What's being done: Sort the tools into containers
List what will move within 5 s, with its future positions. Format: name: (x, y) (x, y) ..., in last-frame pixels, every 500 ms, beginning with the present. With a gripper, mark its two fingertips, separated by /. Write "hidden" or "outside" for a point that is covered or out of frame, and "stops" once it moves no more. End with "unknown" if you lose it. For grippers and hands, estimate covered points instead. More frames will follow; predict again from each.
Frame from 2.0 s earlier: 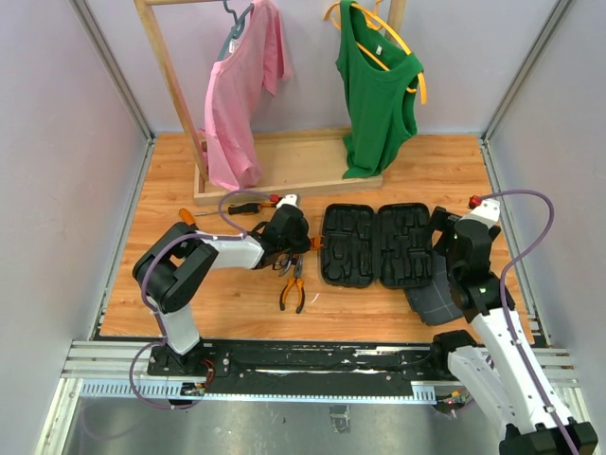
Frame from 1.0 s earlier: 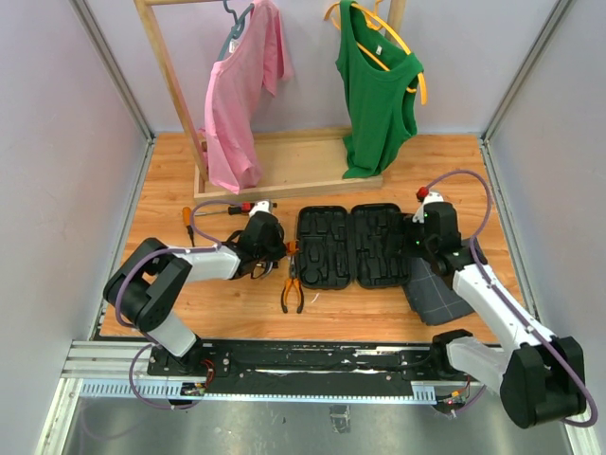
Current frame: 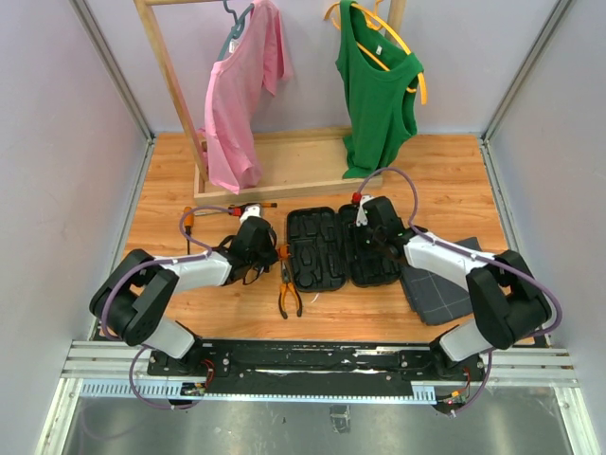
robot's left gripper: (273, 254)/(275, 253) (268, 255)/(276, 254) (257, 242)/(269, 240) (243, 245)/(257, 241) (249, 247)/(264, 244) (267, 267)/(281, 265) (276, 279)/(288, 279) (268, 269)/(279, 267) (249, 241)/(260, 237) (244, 225)/(255, 222) (242, 230)/(253, 227)
robot's right gripper: (340, 254)/(358, 251) (336, 254)/(348, 250) (335, 247)/(347, 242) (329, 235)/(349, 227) (347, 235)/(377, 227) (362, 250)/(393, 248) (361, 255)/(392, 254) (352, 268)/(380, 263) (311, 284)/(334, 277) (289, 294)/(307, 288) (291, 302)/(302, 298)

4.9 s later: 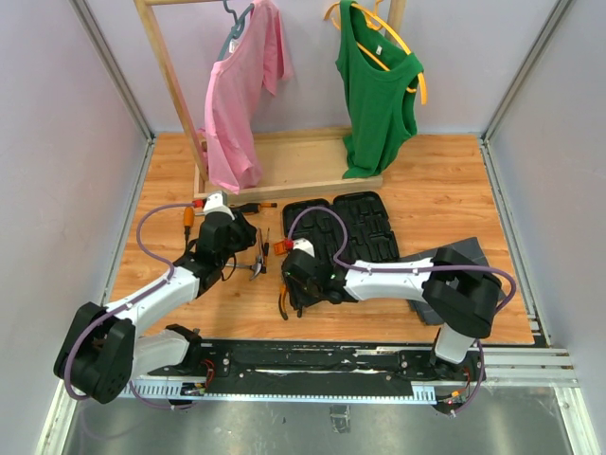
orange-handled pliers: (289, 290) (288, 291) (287, 292) (298, 258) (305, 229) (301, 227) (312, 226) (307, 225) (306, 232) (305, 239) (303, 238)
robot's left gripper: (243, 230)/(254, 227) (240, 231)/(254, 227) (228, 228)/(246, 222) (220, 218)/(239, 210) (239, 215)/(256, 208) (244, 219)/(261, 213) stops
robot's right gripper: (291, 302)/(303, 297) (297, 301)/(300, 299) (297, 299)/(300, 297) (320, 254)/(324, 253) (311, 236)/(315, 235) (306, 229)/(310, 228) (320, 247)/(323, 247) (315, 243)/(318, 243) (316, 238)/(320, 238) (314, 246)/(318, 245) (310, 246)/(314, 245)

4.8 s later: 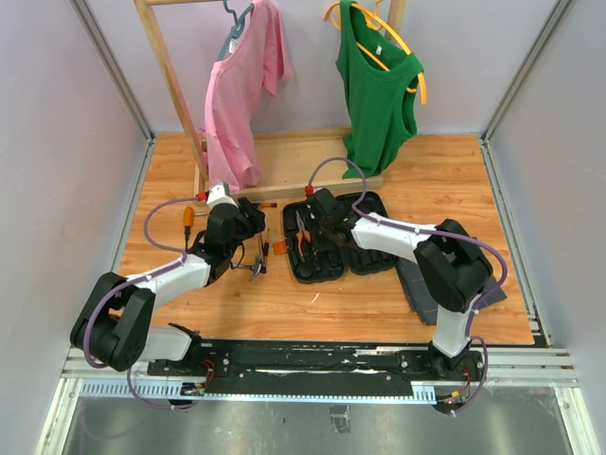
robot's left gripper: (246, 219)/(262, 213) (246, 220)/(262, 214) (247, 220)/(263, 214) (277, 218)/(292, 216) (287, 242)/(297, 242) (292, 241)/(300, 241) (291, 241)/(296, 241) (290, 239)/(294, 240) (275, 215)/(284, 214) (270, 240)/(278, 239) (274, 249)/(280, 249)
robot's right gripper: (312, 246)/(315, 245) (307, 245)/(315, 243) (306, 238)/(319, 235) (324, 214)/(338, 211) (335, 226)/(350, 224) (335, 228)/(348, 227) (335, 230)/(348, 229) (334, 231)/(346, 230) (322, 230)/(334, 228) (305, 236)/(315, 234) (302, 243)/(309, 242)

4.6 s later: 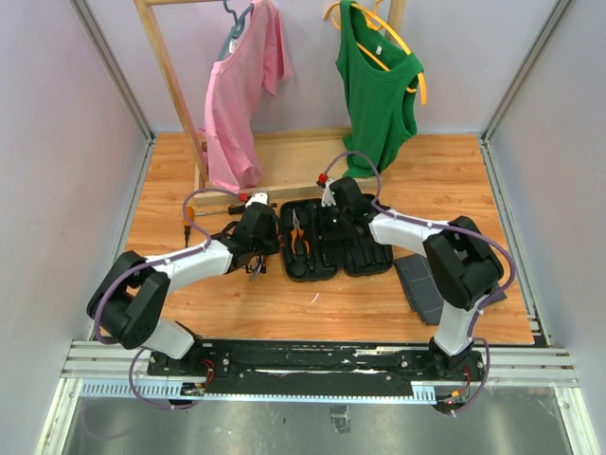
robot's left gripper: (271, 243)/(278, 242) (274, 250)/(281, 249) (278, 251)/(284, 251) (280, 252)/(286, 252) (281, 254)/(287, 253) (276, 253)/(283, 252) (276, 230)/(286, 229) (290, 234)/(297, 233) (295, 233)/(299, 233) stops

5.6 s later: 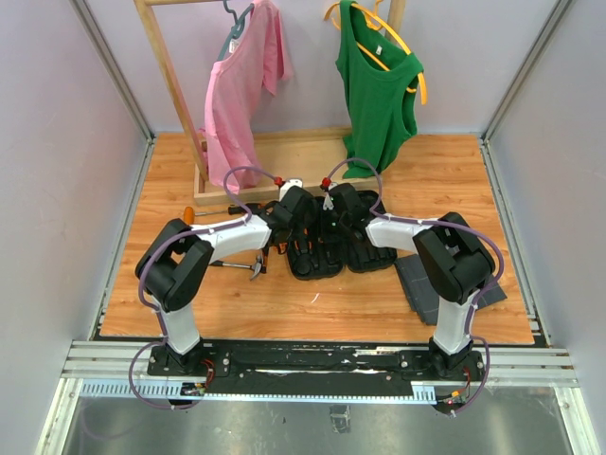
black tool case: (339, 235) (339, 235) (345, 234) (350, 239) (354, 245) (357, 251) stops
orange-handled pliers: (301, 232) (301, 231) (307, 229) (313, 235) (316, 240) (318, 246) stops
grey checked cloth: (448, 282) (448, 282) (449, 282) (454, 283) (459, 285) (465, 287) stops
robot's left gripper: (296, 233)/(296, 233) (296, 237)/(296, 237) (301, 234)/(301, 234) (306, 238)/(306, 238) (314, 248)/(314, 248) (309, 249)/(311, 249) (276, 242)/(279, 242) (272, 247)/(275, 247) stops
robot's right gripper: (308, 239)/(310, 238) (308, 238)/(311, 238) (314, 237)/(317, 236) (319, 242)/(322, 242) (327, 258)/(331, 258) (324, 248)/(332, 247) (317, 236)/(325, 235) (312, 243)/(321, 241) (315, 246)/(323, 244) (314, 248)/(322, 245) (313, 250)/(320, 248)

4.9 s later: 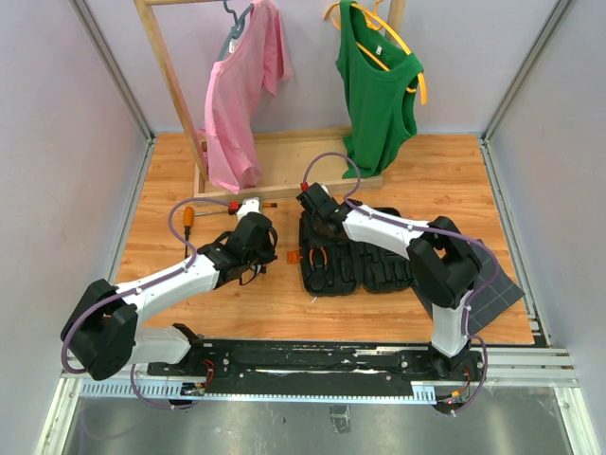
claw hammer: (227, 264) (227, 264) (227, 264) (227, 264) (227, 264) (227, 264) (227, 267) (230, 276) (236, 286) stops
robot's left gripper: (270, 249)/(273, 248) (269, 248)/(272, 248) (258, 244)/(263, 243) (244, 237)/(251, 235) (230, 236)/(238, 233) (221, 244)/(238, 238) (221, 255)/(239, 249) (233, 273)/(251, 267) (240, 275)/(260, 269) (222, 245)/(242, 236) (214, 237)/(235, 228)
robot's right gripper: (314, 251)/(321, 249) (306, 246)/(314, 244) (304, 248)/(314, 244) (308, 241)/(322, 235) (333, 260)/(349, 253) (336, 258)/(353, 253) (337, 263)/(353, 258) (334, 263)/(351, 259) (326, 264)/(341, 260) (281, 278)/(294, 273) (266, 284)/(278, 280)

